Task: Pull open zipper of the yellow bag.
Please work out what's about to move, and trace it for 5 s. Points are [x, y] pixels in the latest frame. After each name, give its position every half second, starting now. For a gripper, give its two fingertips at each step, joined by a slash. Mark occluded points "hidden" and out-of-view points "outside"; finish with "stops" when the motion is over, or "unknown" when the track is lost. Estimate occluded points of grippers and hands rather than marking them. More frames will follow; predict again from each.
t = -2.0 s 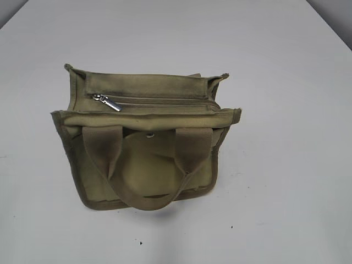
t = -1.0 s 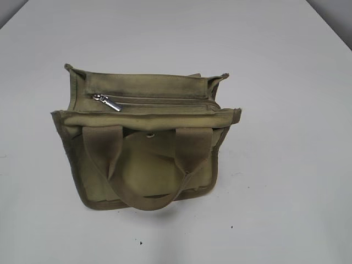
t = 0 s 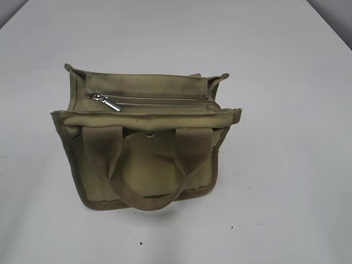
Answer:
robot's left gripper: outside [13, 71]/[25, 56] [64, 88]/[75, 72] [89, 92]/[101, 79] [93, 89]/[105, 76] [88, 89]/[101, 76] [99, 90]/[110, 78] [106, 83]/[107, 81] [109, 78]/[110, 77] [113, 74]/[114, 73] [114, 73]/[114, 72]
robot's right gripper: outside outside [263, 80]/[290, 56] [182, 91]/[203, 66] [170, 94]/[190, 68] [169, 92]/[190, 66] [148, 76]/[168, 47] [136, 78]/[149, 56] [122, 78]/[135, 60] [111, 104]/[119, 87] [115, 104]/[120, 92]

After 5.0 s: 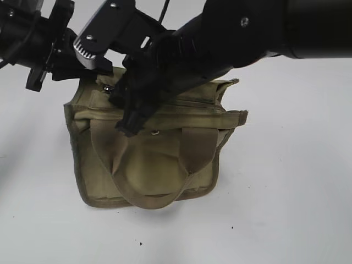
robot's left gripper: [114, 73]/[115, 72] [114, 73]/[115, 72] [116, 70]/[117, 69] [116, 70]/[117, 69] [108, 73]/[116, 63] [1, 46]/[17, 43] outside stops
robot's right gripper: [116, 104]/[120, 93] [127, 103]/[127, 103] [200, 92]/[200, 92] [252, 100]/[252, 100] [248, 98]/[277, 82] [331, 90]/outside outside outside outside outside outside

